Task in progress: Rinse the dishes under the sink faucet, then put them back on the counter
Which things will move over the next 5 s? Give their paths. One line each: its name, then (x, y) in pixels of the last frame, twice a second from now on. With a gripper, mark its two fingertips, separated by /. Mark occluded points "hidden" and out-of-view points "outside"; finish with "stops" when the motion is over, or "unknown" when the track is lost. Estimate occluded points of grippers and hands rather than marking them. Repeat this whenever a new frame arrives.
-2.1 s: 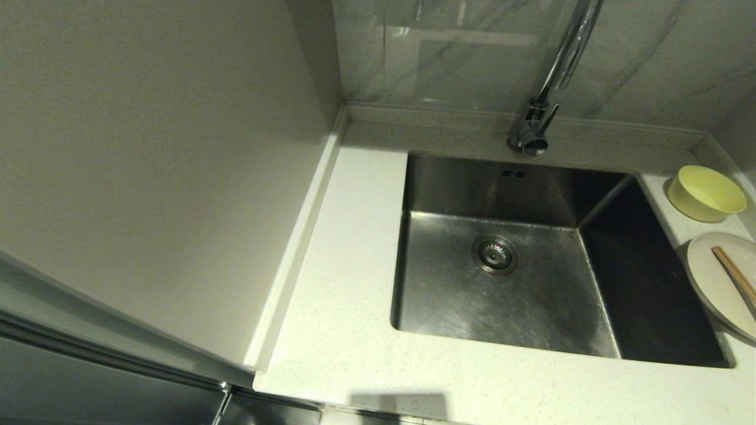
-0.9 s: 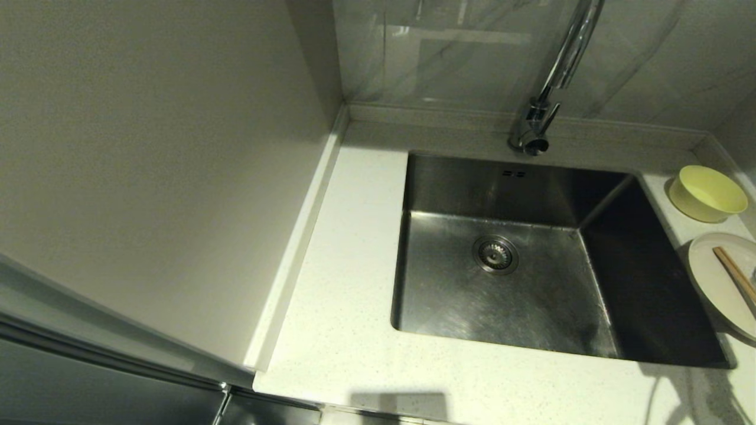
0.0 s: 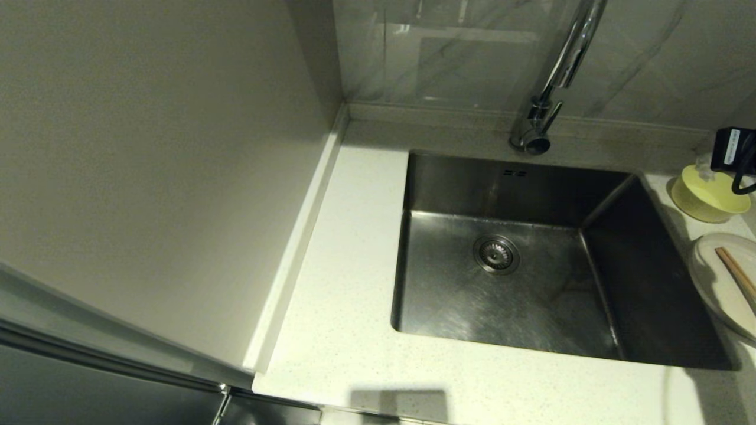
robot's right gripper: (711, 154)/(712, 155) (728, 153)/(729, 153) (709, 146)/(710, 146) (612, 115)/(613, 116) (598, 102)/(599, 103) (577, 97)/(578, 98) (569, 94)/(569, 95) (560, 97)/(560, 98) (552, 92)/(551, 93) (536, 99)/(536, 100) (541, 106)/(541, 107)

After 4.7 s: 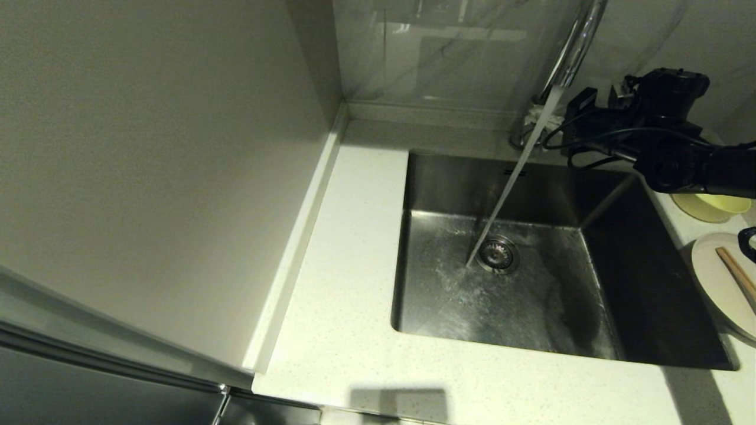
yellow bowl: (709, 194) (709, 194) (709, 194) (709, 194) (709, 194) (709, 194) (709, 194) (714, 190) (715, 176) (625, 154) (554, 150)
robot's right gripper: (538, 101)/(538, 102) (550, 100)/(550, 101) (621, 74)/(621, 74) (708, 119)/(709, 119) (695, 133)/(724, 136) (675, 152)/(720, 157) (664, 167)/(710, 173) (683, 174)/(686, 174) (678, 161)/(681, 161) (610, 154)/(612, 153) (533, 166)/(534, 164)

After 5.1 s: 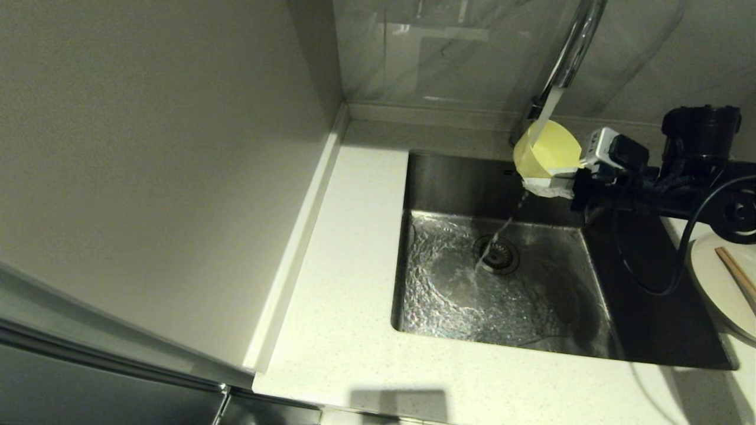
yellow bowl: (548, 152) (557, 178) (547, 204) (509, 214) (510, 211) (511, 208) (522, 201) (549, 188) (575, 175) (594, 177) (587, 178)
robot's right gripper: (532, 169)/(534, 167) (545, 195)/(546, 193) (534, 227)/(535, 225) (494, 233)/(495, 230) (498, 225)/(499, 223) (501, 211)/(502, 211) (498, 166)/(499, 167) (526, 219)/(528, 219) (558, 187)/(559, 185) (576, 182)/(577, 181) (593, 132)/(593, 134)

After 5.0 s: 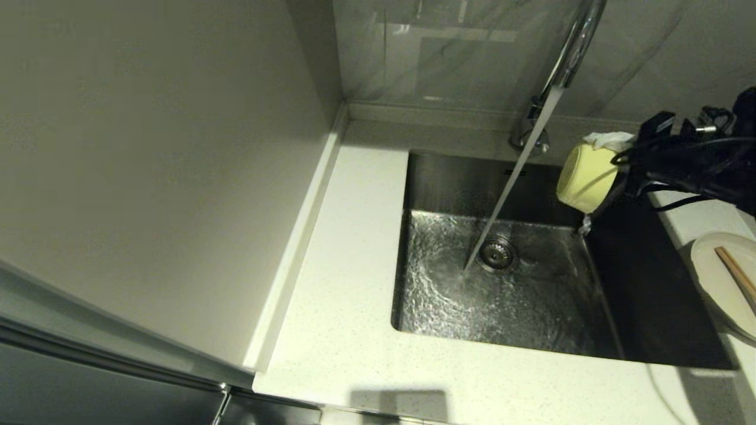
yellow bowl: (587, 178) (586, 167) (591, 168) (642, 141) (683, 153) (693, 173) (693, 178) stops
robot's right gripper: (593, 132)/(593, 134) (597, 126)/(596, 128) (581, 132)/(581, 134) (622, 132)/(623, 131) (661, 156)/(663, 154) (671, 177)/(674, 176) (669, 164)/(701, 145) (742, 161)/outside outside outside outside

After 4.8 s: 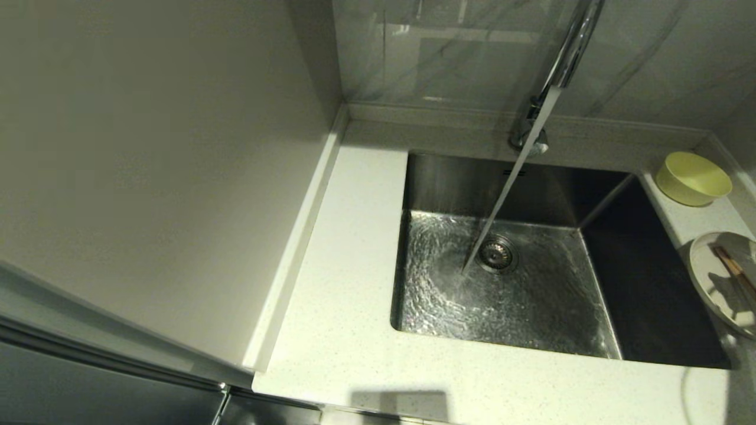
pair of wooden chopsticks: (747, 290) (747, 290) (747, 290) (749, 290) (747, 289) (752, 278) (707, 241) (650, 228) (595, 221) (540, 214) (552, 234)
robot's right gripper: outside outside (755, 288)/outside (741, 298)/outside (754, 293)/outside outside (719, 216)/(724, 216) (565, 221)/(567, 221) (503, 183)/(506, 184) (526, 190)/(529, 191) (541, 214)/(543, 213)

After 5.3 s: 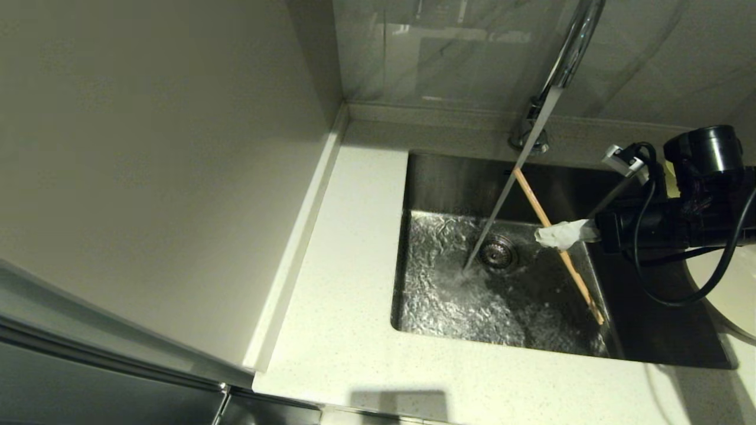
pair of wooden chopsticks: (559, 246) (529, 213) (525, 200) (522, 189) (521, 174) (524, 185) (570, 204) (635, 163) (692, 116) (714, 129) (716, 142)
robot's right gripper: (544, 222)/(545, 222) (519, 190)/(521, 191) (490, 171)/(493, 174) (512, 167)/(515, 170) (525, 151)/(527, 155) (527, 155)/(530, 159) (559, 206)/(563, 206) (631, 146)/(636, 146) (691, 100)/(697, 99) (719, 113)/(726, 111) (716, 125)/(723, 123)

